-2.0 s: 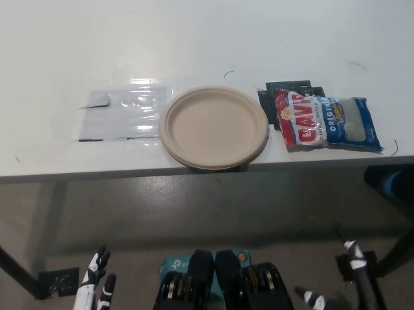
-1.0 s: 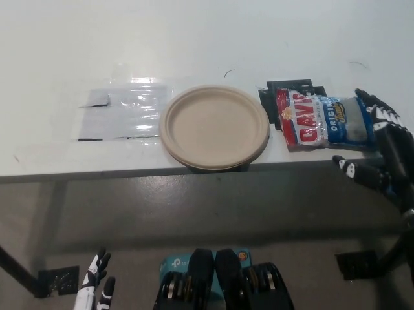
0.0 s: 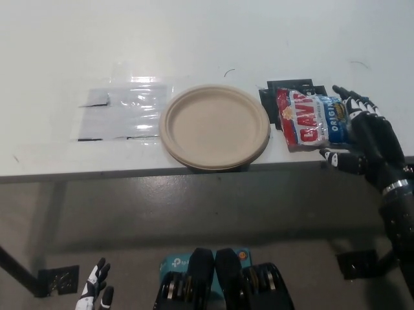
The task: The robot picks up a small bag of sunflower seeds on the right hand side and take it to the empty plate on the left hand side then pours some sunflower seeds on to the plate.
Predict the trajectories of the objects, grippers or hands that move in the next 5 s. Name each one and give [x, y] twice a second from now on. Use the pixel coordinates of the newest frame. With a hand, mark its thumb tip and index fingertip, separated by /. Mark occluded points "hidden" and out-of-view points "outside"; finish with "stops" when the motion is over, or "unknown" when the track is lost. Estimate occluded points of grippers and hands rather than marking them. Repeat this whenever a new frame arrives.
right robot hand: [321, 152]/[334, 87] [324, 150]/[339, 83] [331, 149]/[346, 85] [337, 144]/[351, 76] [335, 144]/[349, 80] [332, 150]/[337, 90] [323, 157]/[328, 92] [320, 159]/[326, 92] [323, 161]/[330, 96] [322, 155]/[330, 90] [318, 152]/[325, 87]

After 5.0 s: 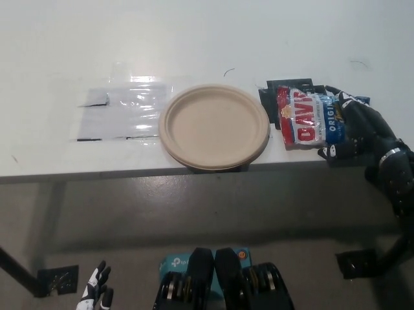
red, white and blue sunflower seed bag: [325, 119] [325, 117] [334, 108] [342, 106] [314, 108] [303, 110] [289, 118] [280, 121] [279, 121] [285, 116] [289, 110]
left robot hand: [110, 289]/[103, 262] [107, 290]/[101, 263] [105, 290]/[100, 263] [96, 284]/[92, 259] [97, 280]/[93, 256] [100, 283]/[97, 258] [100, 281]/[97, 257] [100, 277]/[96, 253] [103, 274]/[99, 251] [103, 283]/[99, 257] [103, 293]/[97, 267]
right robot hand: [318, 152]/[325, 87] [312, 145]/[326, 90] [325, 123]/[339, 85] [324, 117]/[336, 81] [294, 119]/[299, 80] [285, 125]/[285, 76] [272, 132]/[265, 99] [265, 132]/[252, 105] [263, 131]/[246, 108] [269, 119]/[258, 95] [277, 108]/[271, 82]

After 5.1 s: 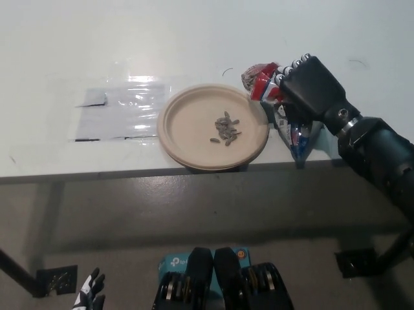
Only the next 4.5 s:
red, white and blue sunflower seed bag: [290, 109] [293, 112] [303, 109] [307, 108] [307, 108] [307, 108] [302, 109] [301, 109] [305, 109] [305, 109]
left robot hand: [103, 296]/[97, 269] [102, 294]/[96, 267] [105, 296]/[96, 266] [107, 300]/[96, 266] [103, 294]/[96, 263] [103, 285]/[99, 255] [109, 275]/[105, 245] [115, 273]/[112, 244] [118, 279]/[115, 249] [118, 280]/[116, 251]
right robot hand: [279, 106]/[273, 79] [279, 117]/[265, 94] [269, 116]/[264, 72] [270, 116]/[275, 65] [259, 121]/[266, 67] [245, 135]/[259, 71] [260, 222]/[288, 156] [283, 306]/[316, 243] [289, 309]/[314, 245] [290, 309]/[313, 246]

